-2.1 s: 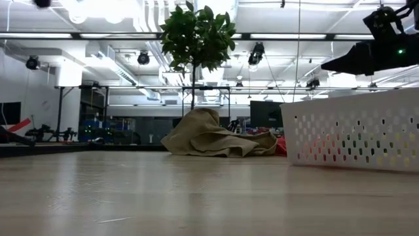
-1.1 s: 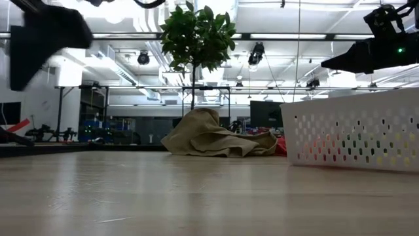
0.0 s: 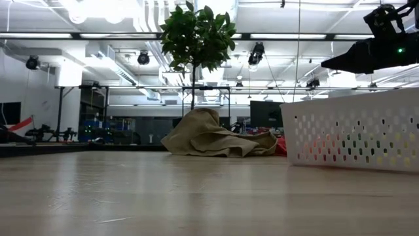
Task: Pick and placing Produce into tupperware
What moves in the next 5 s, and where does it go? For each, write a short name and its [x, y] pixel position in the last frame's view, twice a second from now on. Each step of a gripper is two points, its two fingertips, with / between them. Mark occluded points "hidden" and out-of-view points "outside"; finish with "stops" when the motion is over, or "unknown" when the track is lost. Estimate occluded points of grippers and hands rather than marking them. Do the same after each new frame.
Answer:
peach: hidden hidden hidden hidden hidden hidden hidden hidden [1, 134] [71, 110] [188, 71]
robot's left gripper: outside outside outside outside outside outside outside outside outside [81, 139]/[46, 142] [257, 62]/[257, 55]
robot's right gripper: [321, 65]/[321, 65] [321, 65]/[321, 65] [321, 65]/[321, 65] [321, 65]/[321, 65] [321, 65]/[321, 65] [321, 65]/[321, 65] [321, 65]/[321, 65] [321, 65]/[321, 65] [321, 64]/[321, 64] [321, 63]/[321, 63] [323, 55]/[323, 55]

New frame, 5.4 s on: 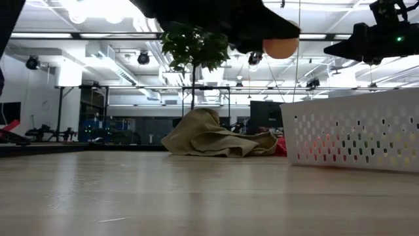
peach: [281, 40] [301, 59] [322, 79] [316, 120] [314, 131] stops
robot's left gripper: [289, 28]/[292, 19] [328, 47]/[336, 41] [335, 68]/[344, 65] [334, 67]/[346, 60] outside outside [180, 47]/[180, 47] [142, 53]/[142, 53] [121, 72]/[121, 72] [103, 64]/[103, 64] [102, 64]/[102, 64]
robot's right gripper: [323, 51]/[324, 51] [323, 51]/[323, 51] [323, 51]/[323, 51] [323, 51]/[323, 51] [323, 54]/[323, 54] [323, 56]/[323, 56] [323, 56]/[323, 56] [322, 57]/[322, 57] [322, 61]/[322, 61] [322, 66]/[322, 66] [322, 49]/[322, 49]

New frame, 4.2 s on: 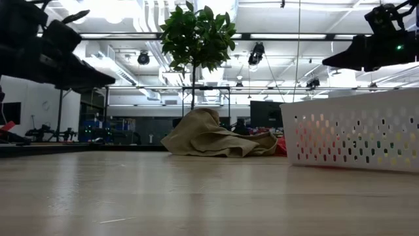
robot's left gripper: [113, 75]/[113, 75] [101, 60]/[101, 60] [102, 64]/[102, 64] [104, 72]/[104, 72] stops
robot's right gripper: [322, 62]/[322, 62] [320, 66]/[320, 66] [338, 28]/[338, 28] [334, 55]/[334, 55] [327, 60]/[327, 60] stops

